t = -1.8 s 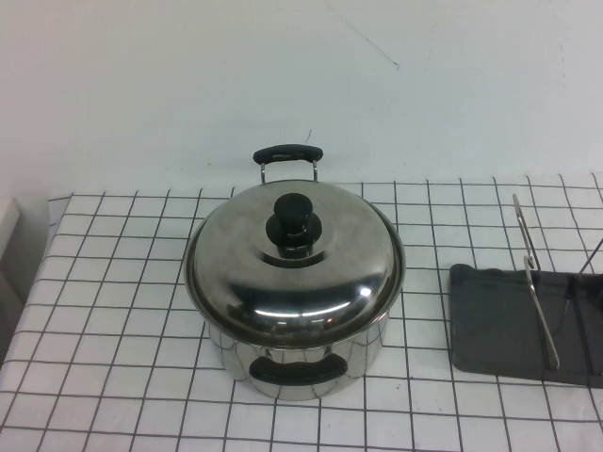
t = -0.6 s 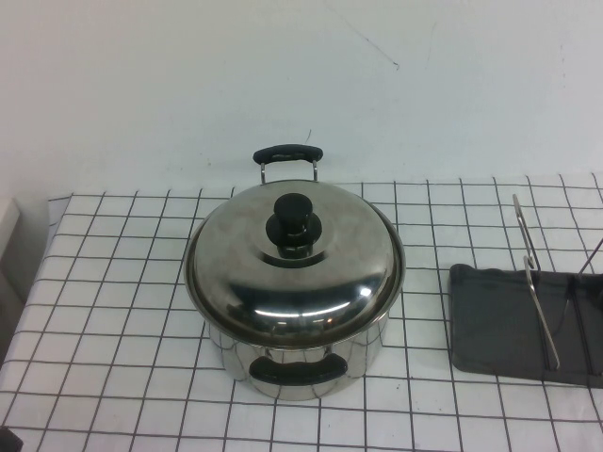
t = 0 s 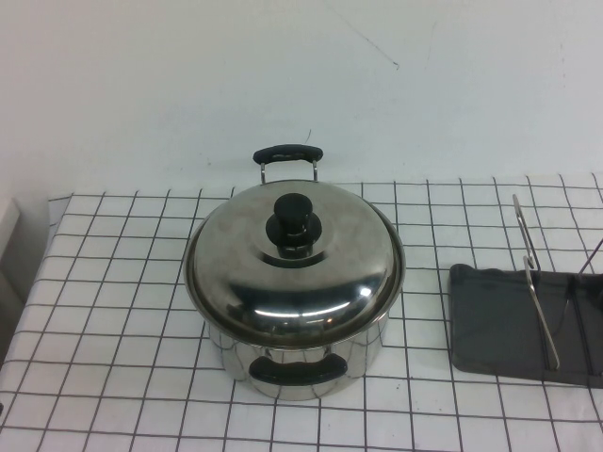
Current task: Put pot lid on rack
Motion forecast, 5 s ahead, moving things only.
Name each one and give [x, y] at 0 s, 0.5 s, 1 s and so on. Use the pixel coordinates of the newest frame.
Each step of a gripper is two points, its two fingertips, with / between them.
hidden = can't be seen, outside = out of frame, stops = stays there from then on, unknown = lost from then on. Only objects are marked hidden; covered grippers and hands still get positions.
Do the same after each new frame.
steel pot lid with black knob: [294, 261] [294, 261] [294, 261] [335, 268] [375, 274] [407, 272] [407, 230] [414, 188] [411, 160] [404, 162] [402, 162]
robot's left gripper: outside [17, 256]/[17, 256] [238, 199]/[298, 228] [271, 177]/[330, 195] [296, 194]/[325, 204] [378, 180]/[403, 192] [359, 142]/[382, 145] [363, 103]/[386, 105] [340, 83]/[364, 82] [324, 74]/[346, 69] [347, 89]/[370, 89]
robot's right gripper: outside outside outside outside outside outside [597, 214]/[597, 217] [470, 143]/[467, 157] [462, 135]/[460, 145] [444, 180]/[445, 179] [459, 139]/[457, 146]

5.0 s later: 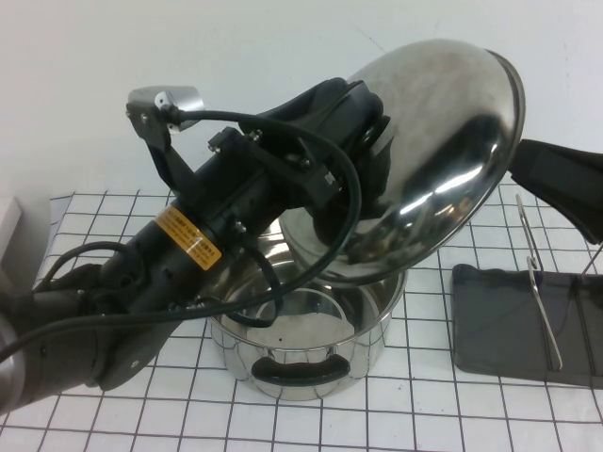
steel pot lid with black knob: [402, 162] [407, 176] [419, 194] [487, 191] [512, 179] [585, 171] [588, 196] [583, 229] [587, 255] stops
robot's left gripper: [347, 89]/[370, 89] [327, 75]/[353, 75] [372, 101]/[399, 108] [417, 158]/[444, 165] [372, 139]/[400, 146] [281, 150]/[281, 151] [295, 185]/[296, 185] [297, 190]/[297, 190] [283, 189]/[283, 189] [167, 222]/[167, 222] outside
robot's right gripper: [459, 139]/[457, 146] [459, 137]/[456, 146] [462, 132]/[458, 142] [464, 127]/[462, 129] [461, 133]/[461, 133] [521, 152]/[529, 147] [485, 170]/[492, 167] [457, 193]/[479, 184] [518, 179]/[552, 166] outside outside

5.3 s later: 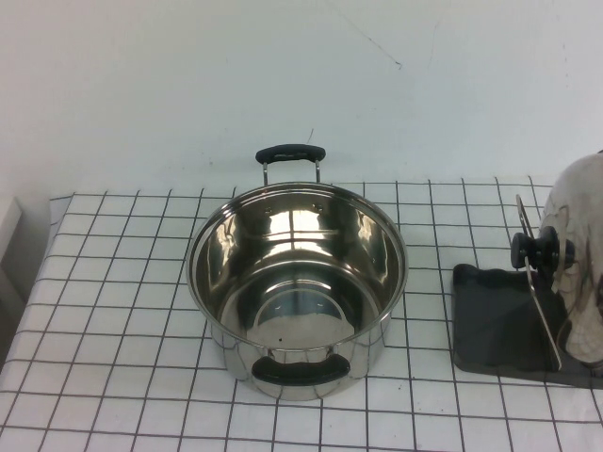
robot's left gripper: outside [72, 436]/[73, 436] outside outside outside outside outside outside outside outside outside

